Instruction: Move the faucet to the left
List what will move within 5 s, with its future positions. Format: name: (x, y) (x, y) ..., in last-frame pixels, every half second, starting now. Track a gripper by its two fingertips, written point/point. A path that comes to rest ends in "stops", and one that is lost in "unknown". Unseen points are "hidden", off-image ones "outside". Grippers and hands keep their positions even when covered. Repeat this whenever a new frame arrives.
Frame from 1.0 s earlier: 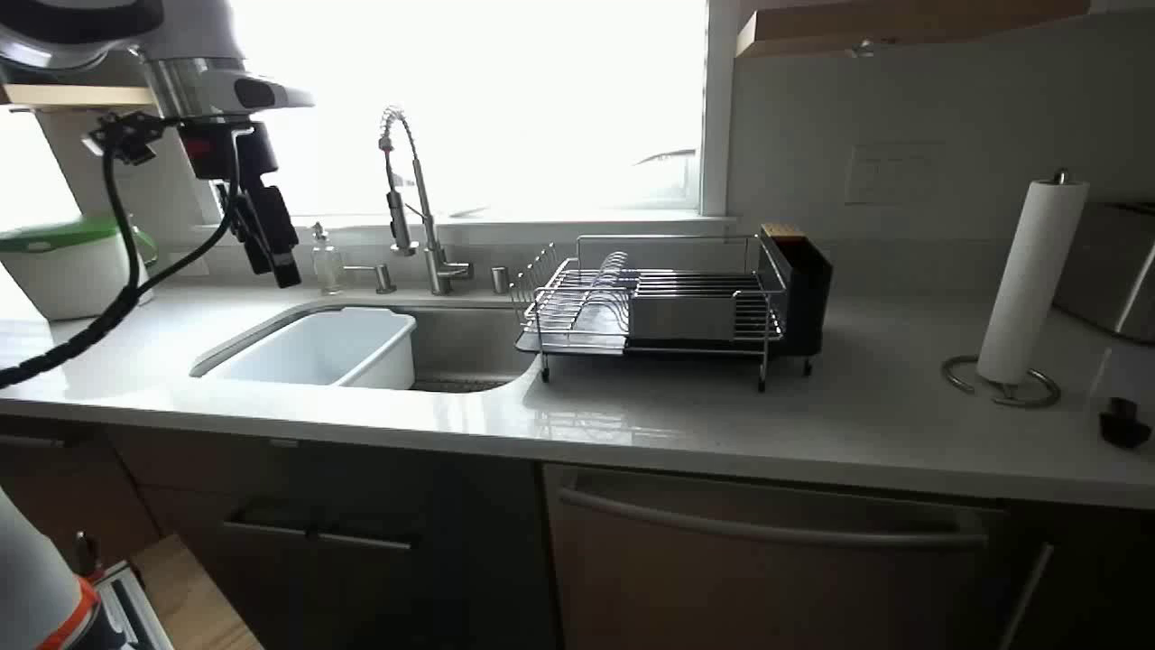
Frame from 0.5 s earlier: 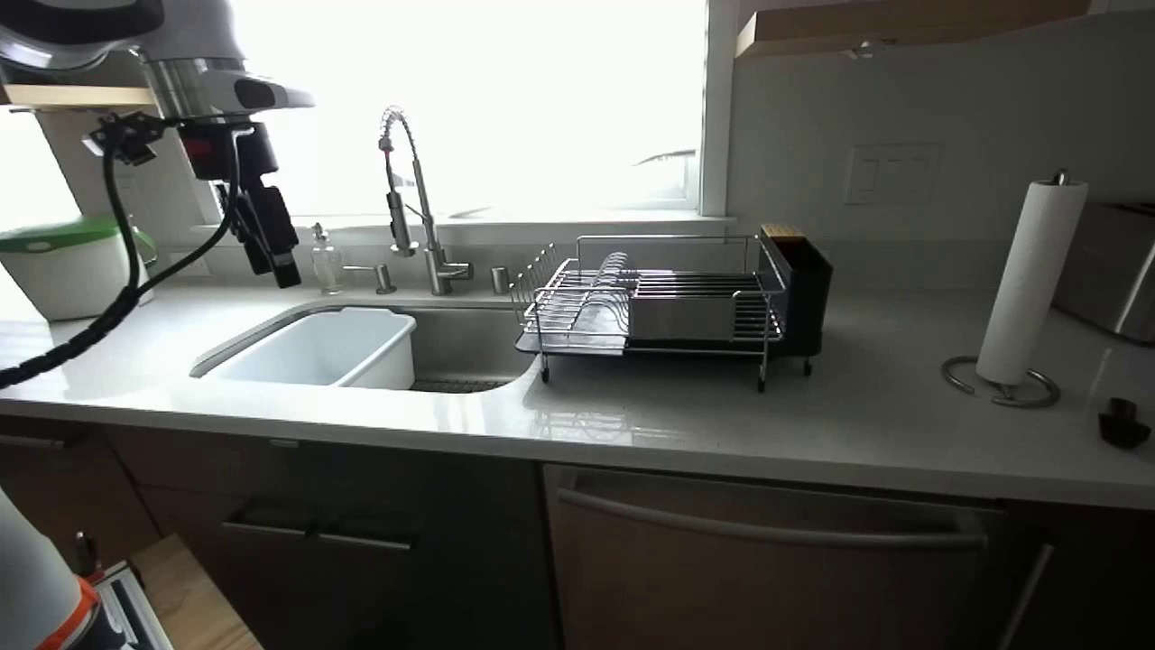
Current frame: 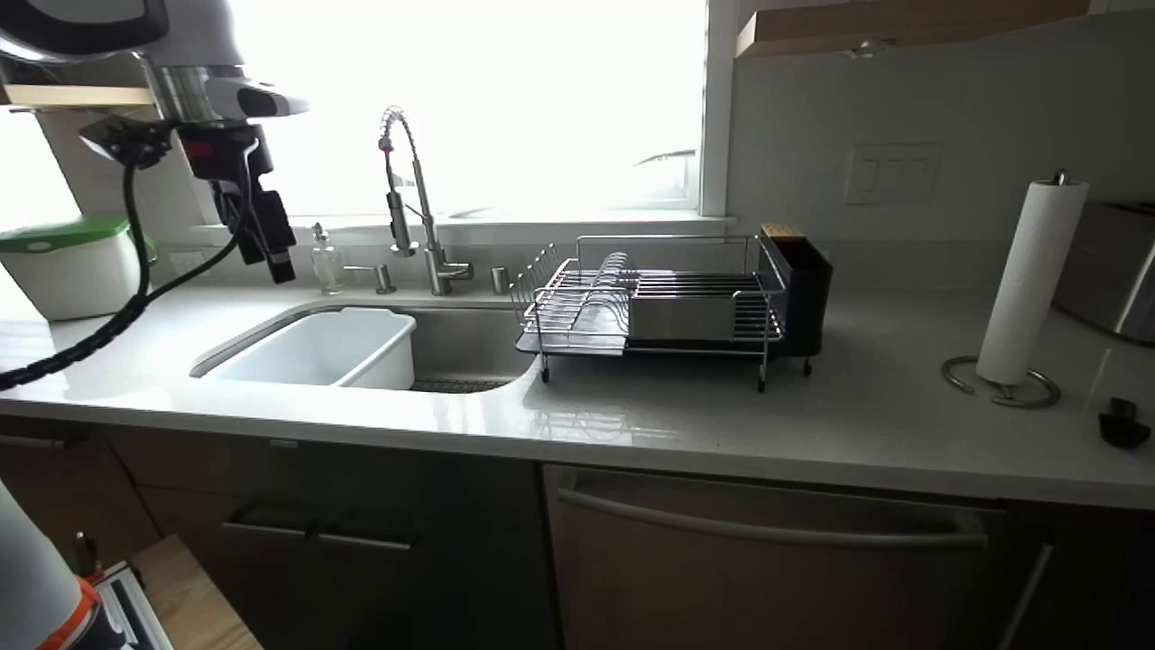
gripper: (286, 281)/(260, 265) (297, 260)/(263, 233) (355, 250)/(332, 213) (400, 227)/(388, 192) (410, 203)/(406, 191) (409, 191)/(409, 191) (398, 201)/(398, 201) (362, 195)/(362, 195) (312, 198)/(312, 198) (291, 218)/(290, 218) (303, 229)/(303, 228)

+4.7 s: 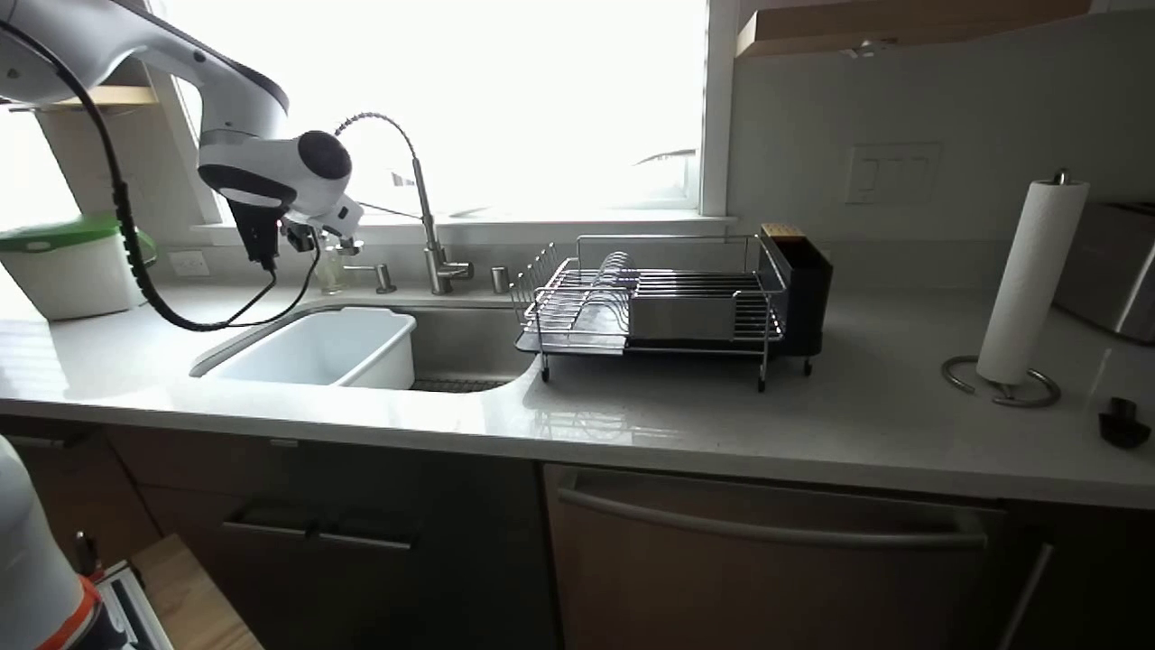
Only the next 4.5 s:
gripper: (287, 233)/(287, 232) (319, 220)/(319, 219) (323, 218)/(323, 217) (343, 217)/(343, 217) (348, 212)/(348, 212) (324, 217)/(324, 216) (309, 226)/(309, 225) (302, 257)/(297, 249) (279, 246)/(252, 226) (290, 227)/(247, 216)

